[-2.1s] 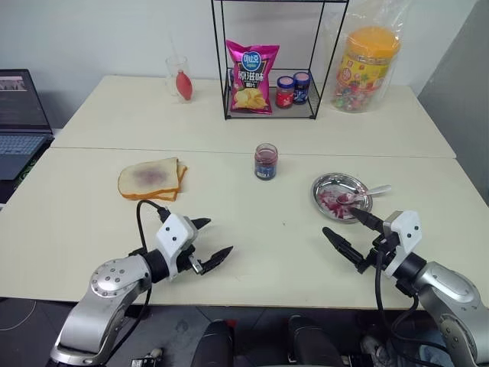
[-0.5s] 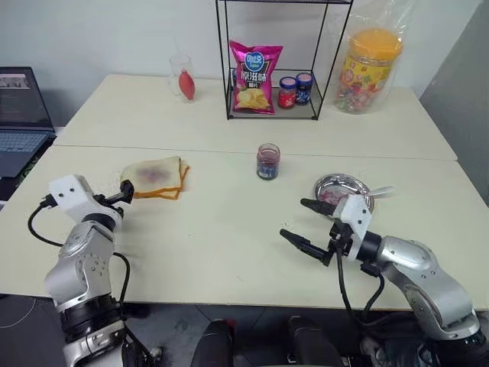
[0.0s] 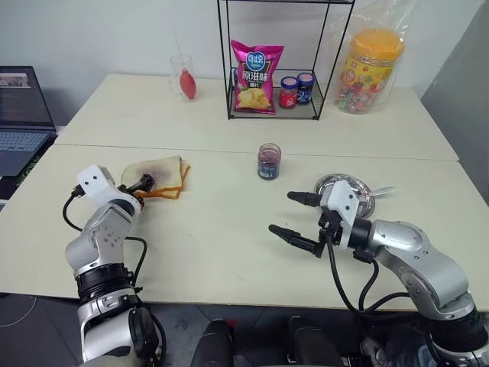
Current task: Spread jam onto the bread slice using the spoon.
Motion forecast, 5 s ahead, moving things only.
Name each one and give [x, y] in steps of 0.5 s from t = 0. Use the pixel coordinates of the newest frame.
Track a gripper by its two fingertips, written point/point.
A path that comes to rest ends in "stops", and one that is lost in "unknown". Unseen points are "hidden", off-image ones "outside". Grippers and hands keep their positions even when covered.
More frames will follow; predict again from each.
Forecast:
bread slice: [153, 177] [153, 176] [152, 174] [153, 175] [152, 175] [170, 177] [211, 198] [242, 240] [249, 237] [251, 230] [251, 222]
left gripper: [148, 177]/[145, 193] [140, 178]/[150, 190] [131, 174]/[154, 183] [134, 177]/[154, 189] [131, 174]/[153, 187] [155, 170]/[171, 178] [210, 180]/[210, 184] [241, 214]/[246, 219] [248, 205]/[254, 212] [245, 201]/[250, 206] [247, 190]/[253, 200]
right gripper: [287, 194]/[268, 227] [287, 196]/[269, 228] [288, 195]/[269, 228] [288, 197]/[270, 229] [289, 198]/[271, 230] [295, 202]/[278, 236] [307, 217]/[292, 254] [317, 236]/[300, 276] [319, 236]/[301, 274] [320, 226]/[301, 263] [318, 229]/[300, 267]

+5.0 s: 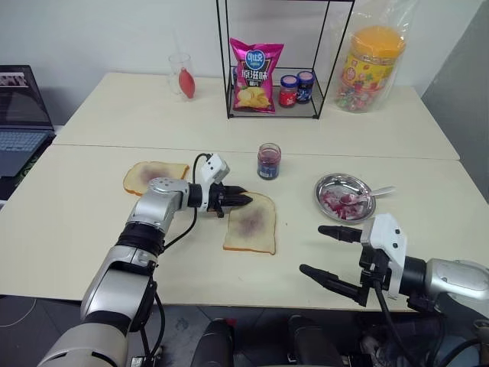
metal spoon: [366, 196] [365, 195] [366, 195] [363, 194] [362, 194] [362, 194] [339, 170] [300, 142] [268, 122] [267, 132] [268, 143]
left gripper: [247, 190]/[253, 200] [236, 175]/[244, 193] [256, 189]/[258, 227] [272, 203]/[269, 249] [272, 204]/[269, 250] [272, 205]/[269, 251] [251, 193]/[256, 232] [217, 176]/[235, 207] [190, 162]/[217, 186] [189, 162]/[216, 186] [198, 166]/[223, 192]
right gripper: [318, 229]/[300, 267] [335, 213]/[312, 243] [406, 182]/[375, 182] [406, 189]/[386, 177] [395, 186]/[383, 176] [384, 183]/[380, 176] [356, 153]/[353, 147] [312, 121]/[308, 113] [275, 98]/[271, 89] [267, 111]/[263, 104] [266, 124]/[261, 118]

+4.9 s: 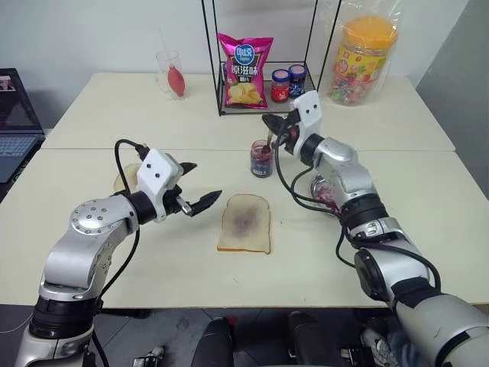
metal spoon: [268, 141] [266, 151] [263, 149] [262, 143] [263, 139] [264, 138] [264, 138] [266, 137] [267, 134] [268, 138] [274, 137]
left gripper: [197, 165]/[222, 191] [201, 168]/[225, 194] [201, 167]/[224, 193] [200, 165]/[224, 191] [201, 164]/[225, 190] [202, 164]/[226, 190] [202, 162]/[227, 188] [202, 161]/[227, 187] [203, 161]/[228, 187] stops
right gripper: [267, 122]/[262, 115] [263, 134]/[258, 129] [265, 132]/[260, 126] [266, 123]/[261, 117] [267, 119]/[263, 112] [268, 118]/[264, 111] [270, 116]/[266, 109] [273, 116]/[268, 109] [277, 112]/[273, 104] [277, 115]/[274, 109] [287, 117]/[283, 110]

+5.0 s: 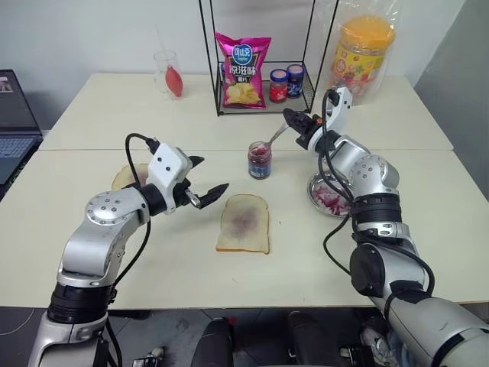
metal spoon: [274, 137] [273, 134] [272, 128] [258, 130] [242, 194] [249, 196] [248, 197] [240, 206] [245, 199] [246, 205] [259, 200]
left gripper: [205, 158]/[229, 183] [207, 158]/[231, 183] [209, 158]/[234, 182] [193, 175]/[217, 203] [192, 219]/[211, 252] [207, 219]/[225, 252] [202, 214]/[222, 246] [197, 214]/[217, 246] [198, 213]/[218, 244] stops
right gripper: [287, 117]/[283, 110] [287, 113]/[283, 106] [290, 108]/[287, 100] [276, 101]/[272, 93] [247, 169]/[243, 163] [249, 175]/[244, 169] [252, 173]/[247, 167] [247, 182]/[242, 176] [254, 176]/[250, 170] [256, 183]/[251, 177] [272, 180]/[267, 173]

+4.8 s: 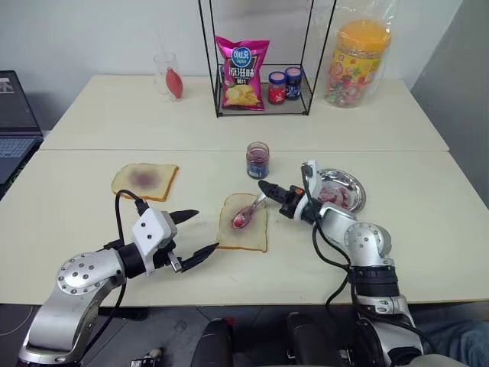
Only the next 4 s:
metal spoon: [251, 208] [270, 188] [331, 164] [352, 180] [355, 185] [354, 187] [347, 190] stops
left gripper: [199, 211]/[219, 242] [202, 213]/[222, 243] [254, 191]/[267, 236] [280, 189]/[293, 232] [286, 188]/[299, 229] [287, 186]/[300, 227] [286, 184]/[299, 224] [216, 195]/[234, 228] [173, 201]/[195, 231]
right gripper: [263, 188]/[258, 182] [285, 167]/[280, 161] [355, 145]/[351, 137] [374, 165]/[371, 158] [383, 167]/[373, 162] [389, 165]/[370, 162] [397, 163]/[371, 160] [369, 171]/[346, 183] [353, 177]/[331, 196]

